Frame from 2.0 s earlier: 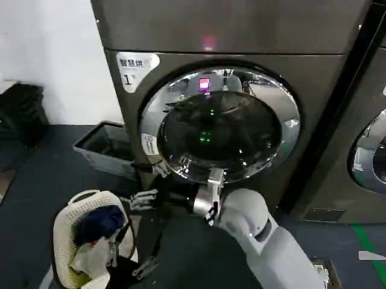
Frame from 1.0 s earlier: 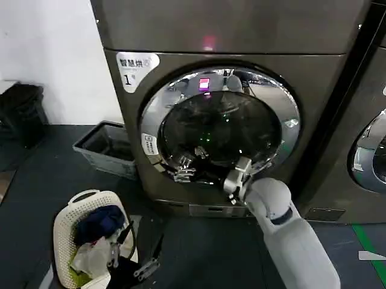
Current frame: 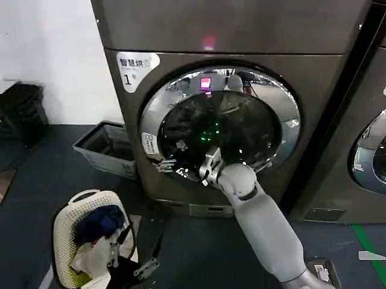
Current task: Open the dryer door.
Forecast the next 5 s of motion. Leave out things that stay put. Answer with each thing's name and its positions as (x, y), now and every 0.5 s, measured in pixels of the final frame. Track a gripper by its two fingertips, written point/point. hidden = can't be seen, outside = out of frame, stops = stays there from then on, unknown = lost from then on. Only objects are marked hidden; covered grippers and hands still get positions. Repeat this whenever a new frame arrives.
round chrome-rimmed glass dryer door: (220, 125) (220, 127) (218, 132) (219, 145) (224, 160) (229, 169) (229, 170) (229, 170) (270, 193) (323, 202) (349, 199)
left gripper: (131, 224)/(162, 234) (126, 222)/(156, 231) (85, 216)/(121, 228) (71, 195)/(100, 201) (80, 179)/(104, 187) (102, 173)/(124, 182) (138, 172)/(155, 186) (162, 183)/(174, 207) (197, 198)/(210, 226) (238, 205)/(251, 235) (279, 204)/(292, 234)
right gripper: (164, 138)/(147, 158) (157, 143)/(140, 167) (156, 154)/(142, 187) (162, 177)/(157, 217) (174, 208)/(171, 252) (195, 221)/(194, 258) (232, 203)/(227, 239) (286, 174)/(272, 200) outside outside outside

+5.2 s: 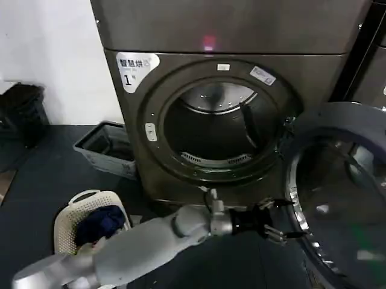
round chrome-rimmed glass dryer door: (357, 197) (363, 195) (370, 187) (373, 178) stops
left gripper: (295, 203)/(308, 233) (316, 201)/(329, 232) (330, 194)/(346, 223) (332, 182)/(349, 210) (319, 175)/(335, 204) (277, 176)/(290, 206) (216, 183)/(228, 212) (155, 189)/(167, 218) (101, 203)/(108, 231) (70, 219)/(68, 246) (61, 219)/(55, 247)

